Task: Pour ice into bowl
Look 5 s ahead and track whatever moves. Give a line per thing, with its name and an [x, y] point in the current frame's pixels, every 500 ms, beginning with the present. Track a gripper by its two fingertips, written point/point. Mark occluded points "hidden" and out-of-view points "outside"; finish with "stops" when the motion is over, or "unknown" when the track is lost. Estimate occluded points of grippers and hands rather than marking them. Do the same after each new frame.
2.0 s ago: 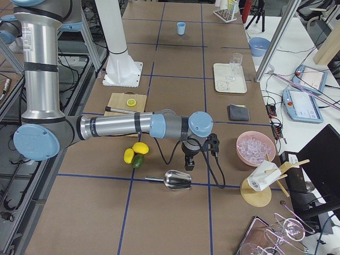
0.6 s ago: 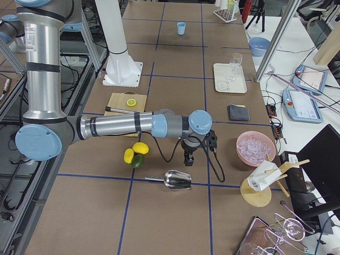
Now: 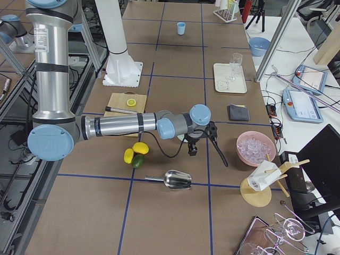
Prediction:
pale green bowl: [186, 135] [186, 135] [186, 135] [187, 124] [188, 101] [189, 78] [189, 63] [187, 63] [185, 62] stops
robot's left gripper: outside outside outside outside outside outside outside outside outside/[191, 1] [195, 3]/[193, 8] [189, 7]/[187, 10]
robot's right gripper: [191, 131]/[193, 146] [191, 131]/[191, 145] [185, 139]/[185, 148] [183, 136]/[183, 137] [194, 107]/[194, 108] [191, 80]/[191, 80] [184, 66]/[184, 67] [180, 66]/[180, 67] [181, 63]/[178, 68] [190, 55]/[185, 65] [197, 60]/[191, 71]

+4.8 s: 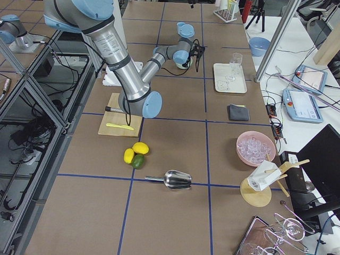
robot's left gripper: [192, 5]/[190, 8] [185, 13]/[184, 17] [178, 17]/[178, 21] [176, 19]/[176, 24] [176, 22]/[176, 27] [179, 22]/[178, 27] [179, 24]/[179, 30] [179, 27]/[179, 33] [180, 26]/[180, 32] stops
robot's right gripper: [195, 58]/[189, 69] [198, 61]/[192, 72] [198, 61]/[192, 72] stops

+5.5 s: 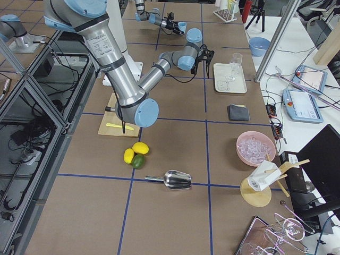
light blue cup: [182, 28] [185, 28] [187, 29] [190, 29] [190, 33] [189, 37] [187, 42] [186, 45] stops
robot's left gripper: [183, 27]/[183, 32] [184, 27]/[184, 32] [190, 28]/[189, 33] [195, 30]/[192, 35] [196, 33]/[194, 39] [194, 37]/[191, 44] [193, 40]/[189, 48] [192, 42]/[188, 48] [192, 42]/[189, 46] stops
robot's right gripper: [200, 62]/[195, 73] [200, 62]/[195, 73] [200, 62]/[196, 73] [203, 64]/[199, 76] [205, 68]/[201, 80] [206, 78]/[202, 90] [206, 82]/[202, 94] [206, 83]/[201, 95] stops

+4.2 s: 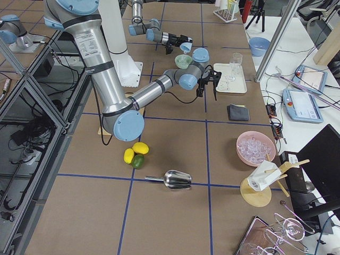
light blue cup: [186, 46] [185, 45] [184, 43] [184, 42] [184, 39] [184, 34] [184, 30] stops
robot's left gripper: [192, 42]/[189, 45] [191, 42]/[188, 44] [191, 38]/[188, 43] [189, 38]/[185, 46] [186, 38]/[185, 46] [186, 34]/[186, 41] [185, 29]/[185, 34] [184, 25]/[185, 30] stops
robot's right gripper: [206, 84]/[201, 96] [205, 85]/[200, 97] [205, 86]/[201, 98] [207, 86]/[202, 98] [207, 84]/[202, 96] [208, 81]/[203, 93] [208, 81]/[204, 93] [209, 79]/[204, 92] stops

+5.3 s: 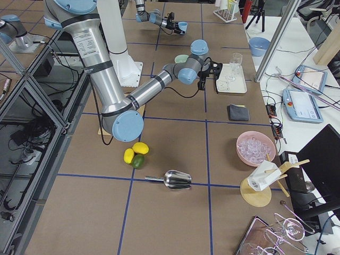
robot's left gripper: [184, 28]/[184, 32] [184, 28]/[184, 32] [183, 27]/[182, 33] [181, 29]/[180, 34] [179, 27]/[176, 33] [174, 26]/[170, 32] [173, 23]/[168, 28] [180, 13]/[175, 18] [188, 6]/[184, 11] [190, 3]/[186, 8] [190, 3]/[186, 7]
robot's right gripper: [207, 77]/[203, 89] [207, 77]/[203, 89] [207, 77]/[203, 89] [207, 76]/[203, 89] [207, 75]/[203, 88] [204, 74]/[200, 86] [195, 67]/[190, 78] [186, 59]/[182, 70] [183, 60]/[179, 70] [182, 61]/[178, 69] [182, 65]/[179, 72]

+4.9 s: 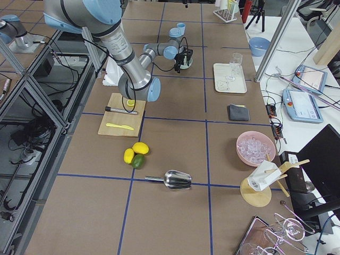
pale green bowl: [184, 62] [184, 62] [184, 62] [187, 59] [188, 70] [189, 81] [186, 99] [181, 119] [176, 136] stops
robot's left gripper: [190, 3]/[186, 7] [191, 3]/[187, 7] [190, 3]/[186, 7] [189, 2]/[185, 7] [187, 2]/[183, 7] [187, 3]/[183, 7] [188, 3]/[185, 7] [191, 1]/[188, 5] outside stops
robot's right gripper: [182, 64]/[179, 72] [181, 66]/[179, 72] [182, 64]/[181, 68] [183, 64]/[183, 65] [187, 65]/[186, 65] [188, 83]/[188, 84] [185, 114]/[185, 114] [177, 139]/[177, 139] [176, 144]/[176, 144] [177, 142]/[177, 145] [181, 133]/[180, 147]

